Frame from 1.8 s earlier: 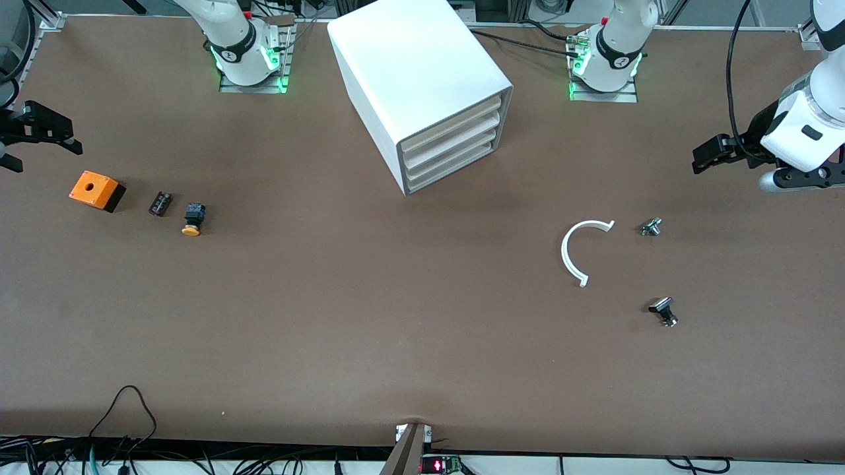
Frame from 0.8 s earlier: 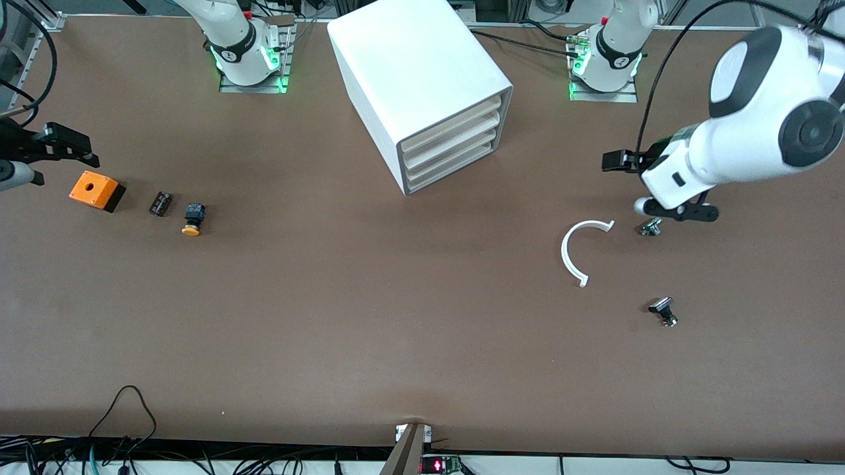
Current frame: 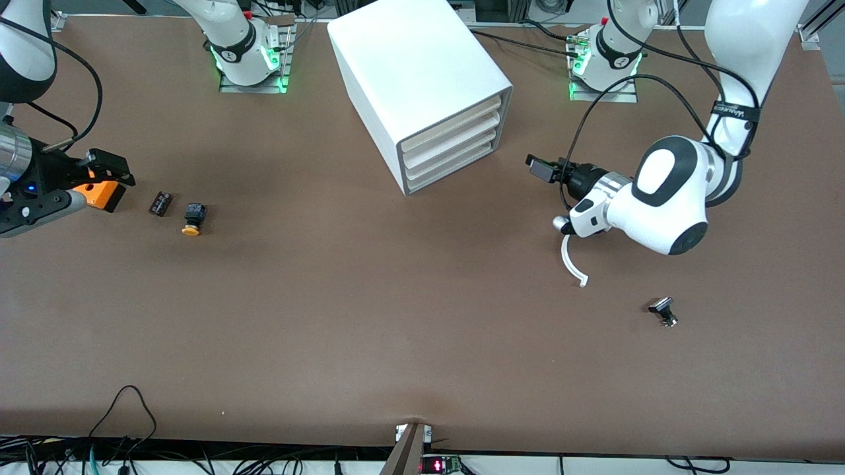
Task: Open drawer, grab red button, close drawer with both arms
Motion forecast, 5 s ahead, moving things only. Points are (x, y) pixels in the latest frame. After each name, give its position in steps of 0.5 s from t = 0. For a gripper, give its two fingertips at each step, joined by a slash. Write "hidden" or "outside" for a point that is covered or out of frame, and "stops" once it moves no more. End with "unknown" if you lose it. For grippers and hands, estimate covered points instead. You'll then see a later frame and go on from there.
white drawer: (424, 87) (424, 87) (424, 87) (424, 87) (424, 87) (424, 88) (428, 92) (437, 108) (446, 122) (454, 136) (463, 149)
red push button: hidden hidden hidden hidden hidden hidden hidden (445, 141) (454, 154) (462, 167) (471, 181)
robot's left gripper: (528, 158)/(557, 161) (500, 149)/(523, 151) (474, 140)/(498, 146) (465, 141)/(489, 149) (458, 131)/(480, 138) (459, 128)/(471, 132) (465, 132)/(473, 135) (476, 146)/(482, 148) (484, 160)/(491, 161) (493, 171)/(499, 172) (511, 191)/(521, 192)
robot's right gripper: (85, 200)/(131, 182) (101, 211)/(145, 192) (130, 220)/(174, 198) (140, 223)/(184, 200) (143, 224)/(186, 200) (143, 224)/(186, 200) (146, 224)/(189, 201) (168, 236)/(211, 210) (218, 239)/(258, 208) (268, 239)/(303, 200) (349, 238)/(360, 194)

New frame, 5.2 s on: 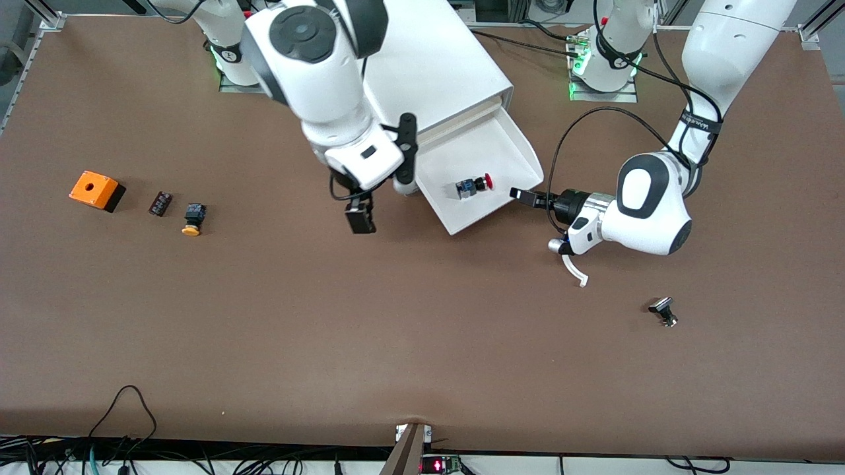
robot's left gripper: (511, 193)/(522, 194) (557, 198)/(585, 202) (637, 177)/(679, 183) (691, 159)/(742, 162) (710, 153)/(762, 151) (730, 156)/(781, 150) (761, 155)/(813, 146) (749, 154)/(801, 147) stops
robot's right gripper: (368, 231)/(374, 188) (414, 206)/(408, 167) (438, 197)/(426, 160) (462, 192)/(447, 157) (465, 203)/(451, 168) (467, 210)/(456, 176) (471, 208)/(459, 175) (477, 200)/(466, 167) (471, 206)/(462, 172) (468, 208)/(459, 175) (466, 204)/(460, 184)

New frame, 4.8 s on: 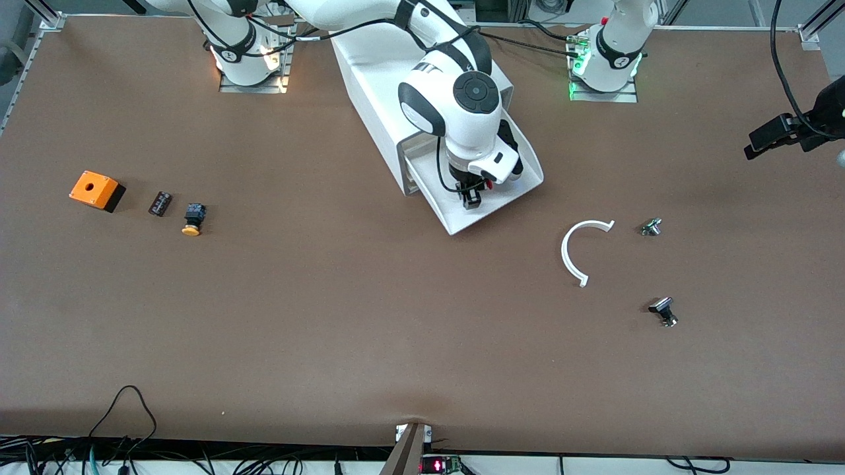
red push button: (474, 186) (475, 188) (476, 189) (482, 181) (469, 186) (433, 209) (369, 228) (297, 244) (270, 253) (247, 246) (226, 242)
robot's left gripper: (748, 155)/(800, 148) (743, 155)/(796, 148) (743, 154)/(796, 148) (743, 154)/(795, 147) (743, 154)/(795, 147) (722, 153)/(775, 150) (686, 160)/(737, 161) (619, 182)/(663, 174) (557, 199)/(594, 185) (515, 221)/(546, 205) (493, 213)/(525, 199)
robot's right gripper: (467, 206)/(460, 180) (465, 201)/(461, 187) (465, 200)/(462, 188) (472, 195)/(469, 182) (456, 199)/(455, 186) (415, 220)/(418, 206) (329, 259)/(340, 246) (281, 257)/(295, 252) (261, 252)/(275, 249) (241, 243)/(254, 240) (211, 233)/(224, 230)

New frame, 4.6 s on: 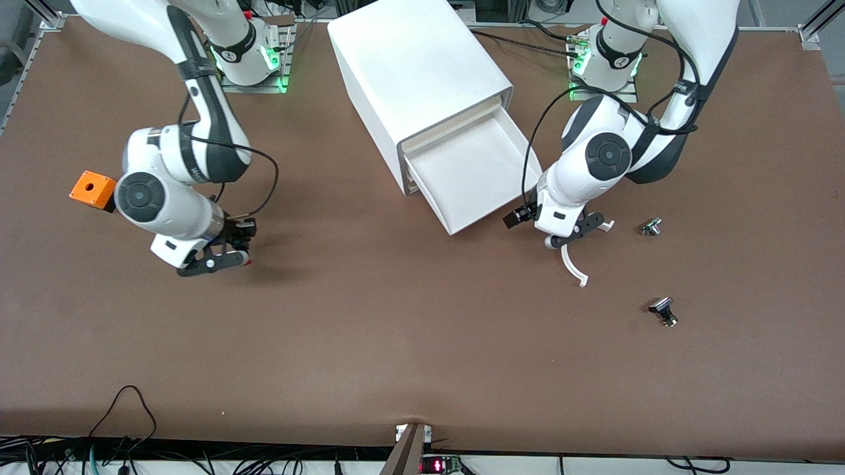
white drawer: (466, 154) (462, 149) (442, 118) (430, 97) (425, 89) stops
red push button: (240, 247) (222, 240) (231, 232) (240, 231) stops
robot's left gripper: (510, 222)/(541, 206) (493, 212)/(524, 197) (471, 187)/(502, 171) (454, 159)/(485, 143) (453, 153)/(483, 136) (482, 183)/(513, 167) (583, 202)/(622, 192) (686, 179)/(735, 179) (705, 155)/(758, 155) (713, 156)/(766, 155) (714, 156)/(767, 155)
robot's right gripper: (231, 240)/(244, 238) (214, 231)/(226, 227) (223, 220)/(235, 216) (230, 226)/(242, 223) (236, 225)/(248, 221) (222, 226)/(254, 216) (192, 228)/(231, 215) (156, 232)/(200, 218) (63, 214)/(113, 206) (31, 201)/(87, 190) (39, 190)/(93, 178)

